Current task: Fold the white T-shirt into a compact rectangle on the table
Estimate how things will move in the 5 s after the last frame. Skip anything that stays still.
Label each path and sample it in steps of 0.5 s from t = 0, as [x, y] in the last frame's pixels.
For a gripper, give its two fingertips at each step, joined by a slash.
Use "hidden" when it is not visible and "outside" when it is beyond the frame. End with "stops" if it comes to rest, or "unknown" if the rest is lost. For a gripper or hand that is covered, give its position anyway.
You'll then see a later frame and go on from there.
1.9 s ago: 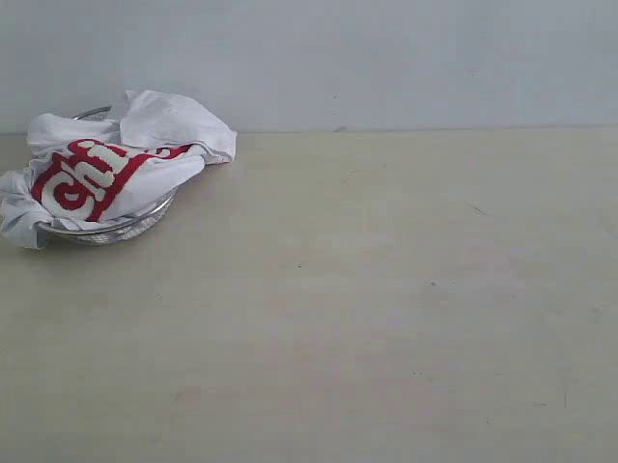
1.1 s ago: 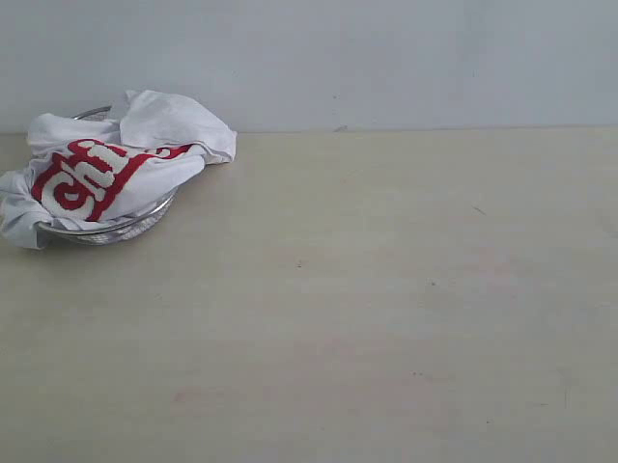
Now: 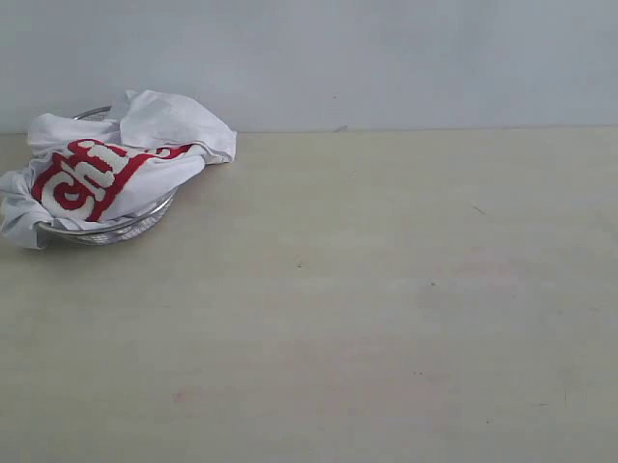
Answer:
white T-shirt with red lettering: [111, 166] [111, 166] [111, 166] [111, 166] [111, 166] [111, 166] [109, 160] [98, 124] [101, 106] [135, 128] [219, 192]
robot's left gripper: outside outside outside outside [2, 103]/[16, 99] [33, 137]/[75, 130] [76, 132]/[78, 131] outside outside outside outside

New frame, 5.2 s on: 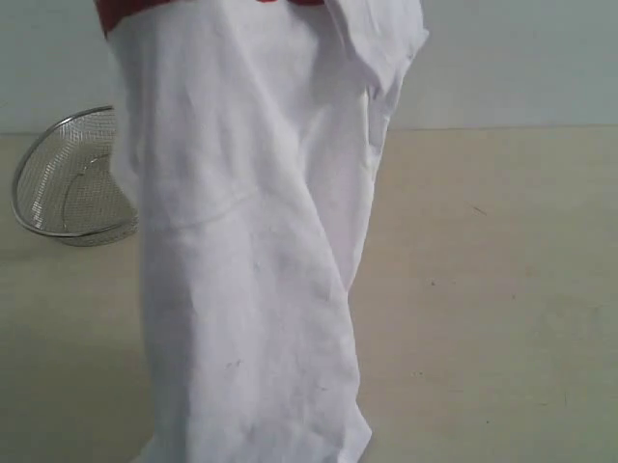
white T-shirt with red lettering: [253, 217] [262, 238] [271, 258] [273, 272] [272, 266] [262, 242] [253, 246] [263, 271] [273, 296] [275, 301] [275, 301]
robot's left gripper: outside outside outside [280, 34]/[311, 32] [274, 6]/outside outside outside [292, 60]/[336, 70] [276, 98]/[305, 112] [267, 97]/[296, 109] [268, 96]/[296, 108]
robot's right gripper: outside outside outside outside outside outside outside [418, 89]/[418, 89] [356, 116]/[356, 116] [337, 145]/[367, 139] [301, 164]/[331, 152]

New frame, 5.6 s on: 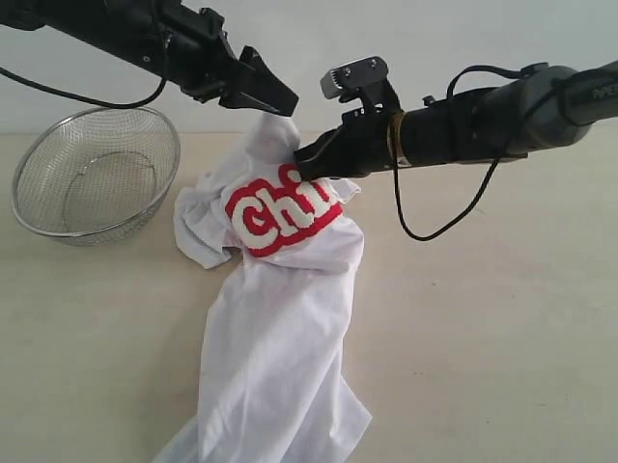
robot's left gripper: [269, 98]/[298, 107] [270, 158]/[272, 158] [265, 181]/[268, 180] [264, 183]/[267, 183] stops
robot's right gripper: [298, 157]/[302, 156] [268, 161]/[288, 156] [307, 112]/[336, 107] [321, 182]/[346, 169] [286, 204]/[309, 183] [314, 173]/[314, 173] [328, 128]/[329, 128] [307, 182]/[332, 164] [280, 202]/[308, 177] [304, 159]/[304, 159] [398, 103]/[398, 103]

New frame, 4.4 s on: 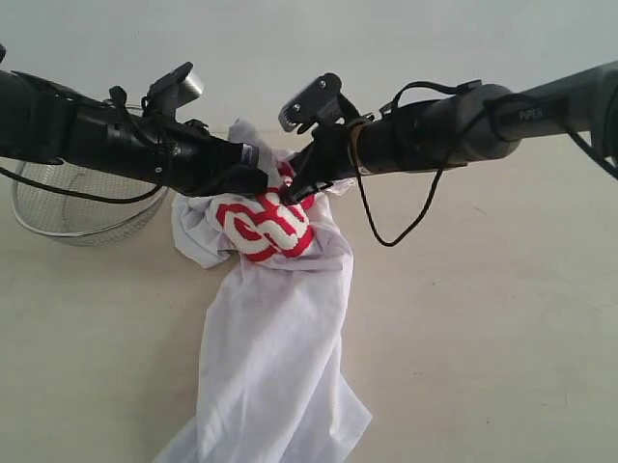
robot's right gripper: [295, 163]/[296, 162] [377, 114]/[377, 114] [417, 89]/[417, 89] [333, 164]/[333, 164] [314, 151]/[314, 151] [336, 157]/[336, 157] [326, 102]/[326, 102] [336, 96]/[336, 96] [337, 84]/[337, 84] [328, 137]/[328, 137] [319, 125]/[319, 125]

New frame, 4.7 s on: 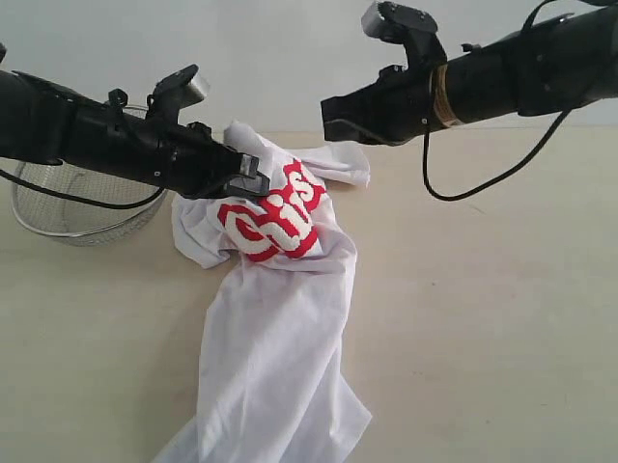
robot's left gripper: [265, 188]/[267, 188] [265, 188]/[267, 188] [265, 188]/[267, 188] [265, 188]/[267, 188] [265, 188]/[267, 188] [265, 188]/[267, 188] [276, 187]/[278, 186] [291, 160]/[293, 159] [250, 104]/[252, 103] [243, 139]/[246, 138] [242, 141]/[244, 140]
robot's right gripper: [325, 130]/[325, 130] [300, 131]/[300, 131] [316, 121]/[316, 121] [369, 142]/[369, 142] [367, 190]/[367, 190] [364, 168]/[365, 168] [359, 112]/[359, 112] [355, 145]/[355, 145] [329, 148]/[329, 148] [338, 174]/[338, 174] [374, 181]/[375, 181]

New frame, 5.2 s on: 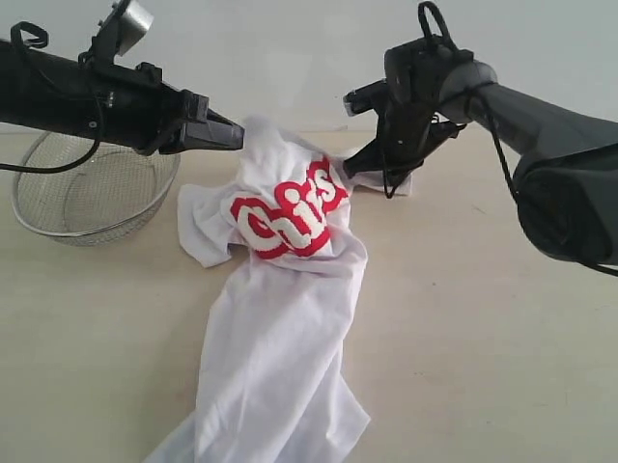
robot's left gripper: [242, 141]/[244, 140] [242, 141]/[244, 140] [240, 140]/[242, 139] [242, 141]/[244, 140] [244, 142]/[247, 142] [246, 140]/[248, 139] [248, 131]/[250, 130] [236, 254]/[238, 253] [171, 440]/[175, 441] outside [80, 458]/outside
robot's right gripper: [396, 181]/[396, 181] [490, 175]/[490, 175] [412, 86]/[412, 86] [387, 167]/[387, 167] [419, 179]/[419, 179] [465, 179]/[466, 179] [443, 102]/[444, 102] [421, 194]/[422, 194] [386, 361]/[420, 366] [377, 351]/[418, 357] [377, 351]/[418, 357]

